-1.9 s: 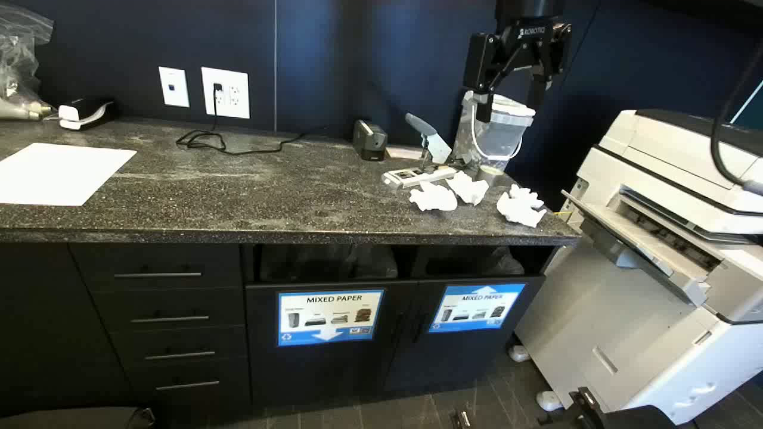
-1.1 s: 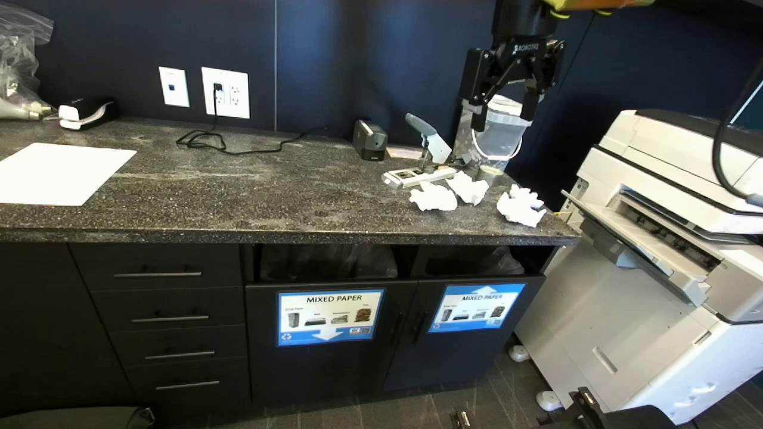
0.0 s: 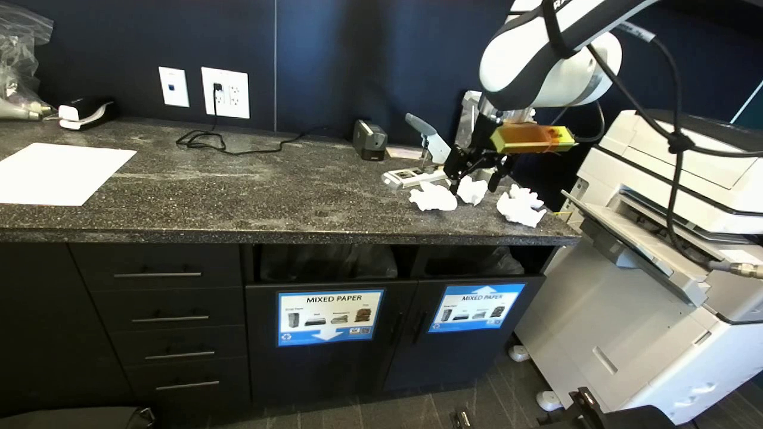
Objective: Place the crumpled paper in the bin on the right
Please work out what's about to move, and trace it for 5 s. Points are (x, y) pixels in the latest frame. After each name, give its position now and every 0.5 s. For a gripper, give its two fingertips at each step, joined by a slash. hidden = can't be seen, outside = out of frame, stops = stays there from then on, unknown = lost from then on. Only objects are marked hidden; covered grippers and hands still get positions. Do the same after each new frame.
crumpled white paper: (433, 198) (433, 198) (433, 198) (433, 198) (432, 198) (431, 199) (430, 200) (428, 202) (428, 205) (429, 209) (445, 221)
gripper: (490, 188)/(455, 192) (490, 191)/(457, 193) (476, 188)/(446, 187) (463, 191)/(434, 190) (456, 197)/(428, 196) (450, 200)/(423, 199) (448, 202)/(421, 201) (438, 205)/(426, 205) (432, 207)/(430, 207) (433, 213)/(431, 213) (448, 225)/(446, 225)

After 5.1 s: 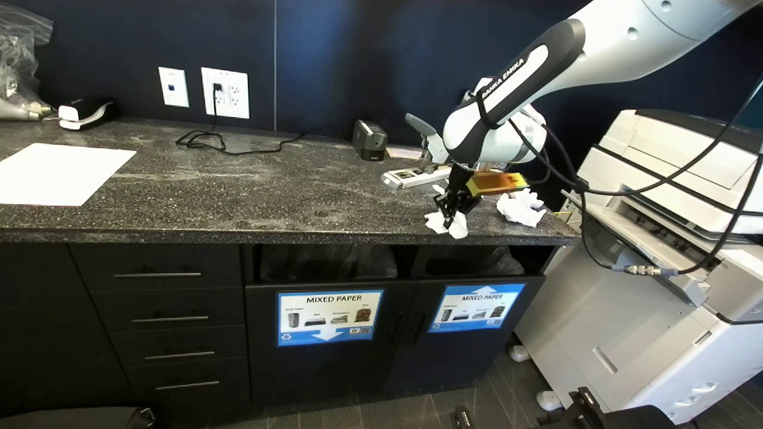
crumpled white paper: (447, 223) (456, 241) (464, 259) (470, 272) (469, 273) (469, 273) (472, 269) (472, 266) (466, 262) (463, 260) hidden
gripper: (450, 226)/(448, 227) (460, 242)/(458, 242) (472, 272)/(470, 272) (466, 283)/(464, 283) (467, 291)/(465, 291) (467, 288)/(465, 287) (469, 281)/(467, 280) (472, 265)/(471, 265) (464, 260)/(462, 259) (459, 261)/(457, 260) (465, 264)/(449, 261)

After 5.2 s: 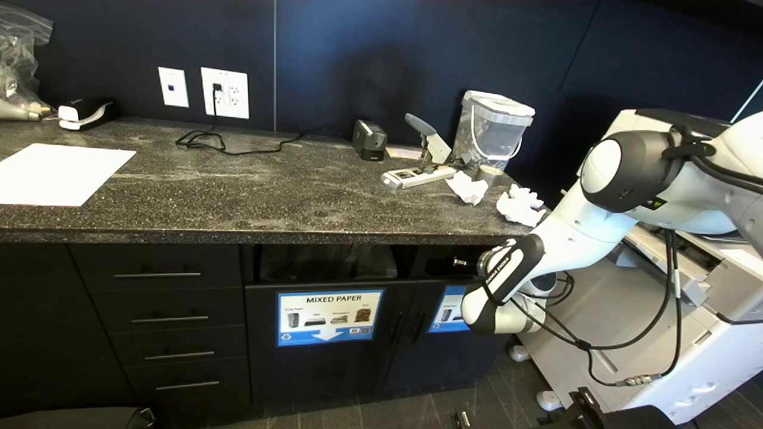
gripper: (467, 265)/(447, 261) (473, 262)/(449, 259) (482, 258)/(456, 257) (494, 248)/(466, 251) (517, 196)/(486, 200) (509, 171)/(479, 175) (496, 184)/(468, 184) (491, 188)/(464, 186) (487, 183)/(461, 181) (484, 180)/(458, 177) (478, 186)/(453, 182)

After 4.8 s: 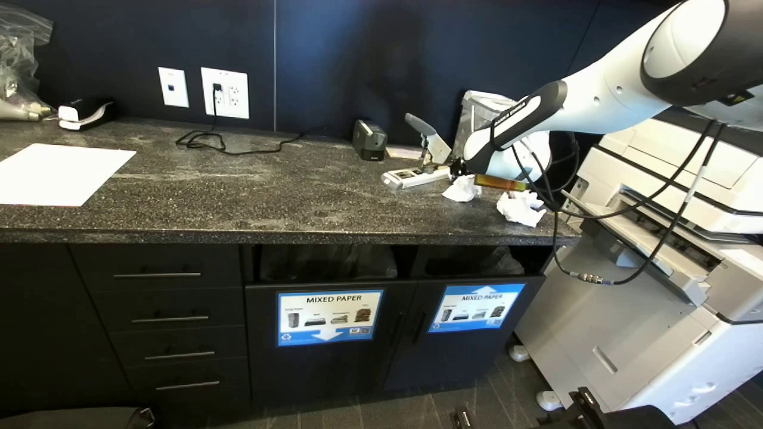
crumpled white paper: (461, 188) (459, 188) (454, 188) (448, 187) (444, 190) (449, 203) (460, 225) (472, 252) (480, 273) (476, 278) (473, 281)
gripper: (479, 184)/(454, 180) (476, 189)/(452, 185) (467, 189)/(458, 188) (455, 190)/(453, 190) (445, 195)/(443, 195) (452, 207)/(450, 208) (464, 225)/(462, 226) (474, 252)/(472, 253) (480, 276)/(478, 276) (477, 283)/(475, 283) (471, 290)/(469, 289)

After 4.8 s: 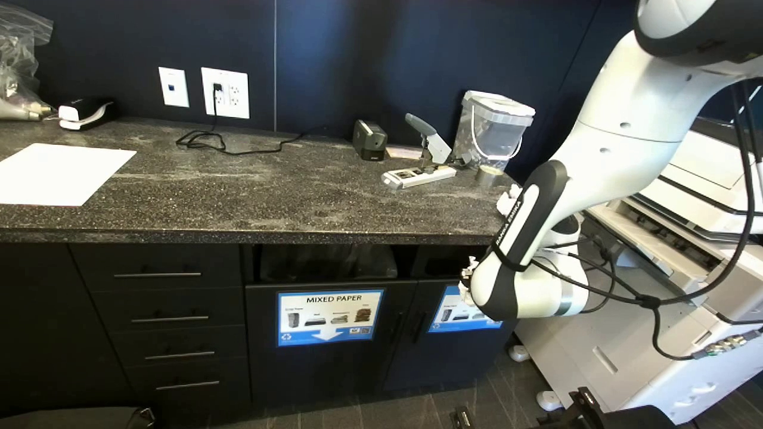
crumpled white paper: (473, 282) (473, 278) (467, 268) (461, 262) (456, 260) (452, 261) (450, 264) hidden hidden hidden hidden
gripper: (472, 290)/(469, 289) (470, 286)/(468, 285) (465, 275)/(463, 274) (458, 268)/(456, 267) (455, 265)/(453, 265) (457, 267)/(447, 263) (464, 268)/(440, 260) (460, 262)/(435, 256) (466, 262)/(440, 260) (478, 267)/(450, 266) (504, 243)/(475, 246)

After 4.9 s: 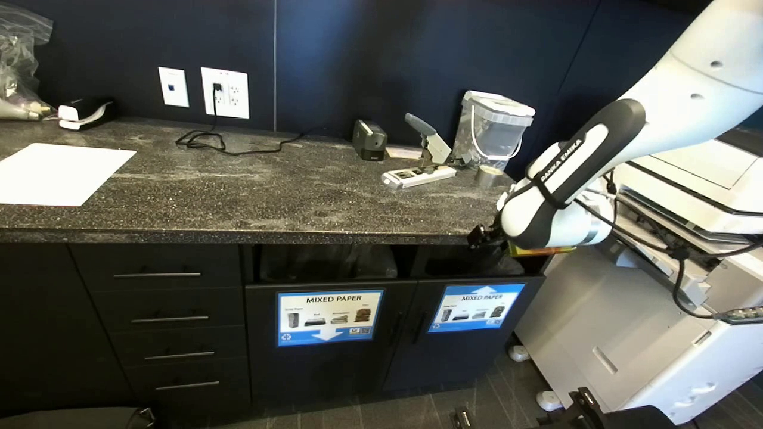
crumpled white paper: hidden hidden (520, 210) (520, 210) (520, 210) (520, 210) (519, 210) (515, 209) (510, 209) (499, 212) (488, 215)
gripper: (500, 247)/(471, 250) (528, 207)/(501, 215) (546, 186)/(524, 199) (535, 197)/(519, 212) (534, 203)/(522, 219) (530, 202)/(519, 218) (523, 204)/(513, 219) (517, 209)/(514, 215) (512, 215)/(510, 216) (498, 220)/(496, 220) (491, 222)/(488, 222)

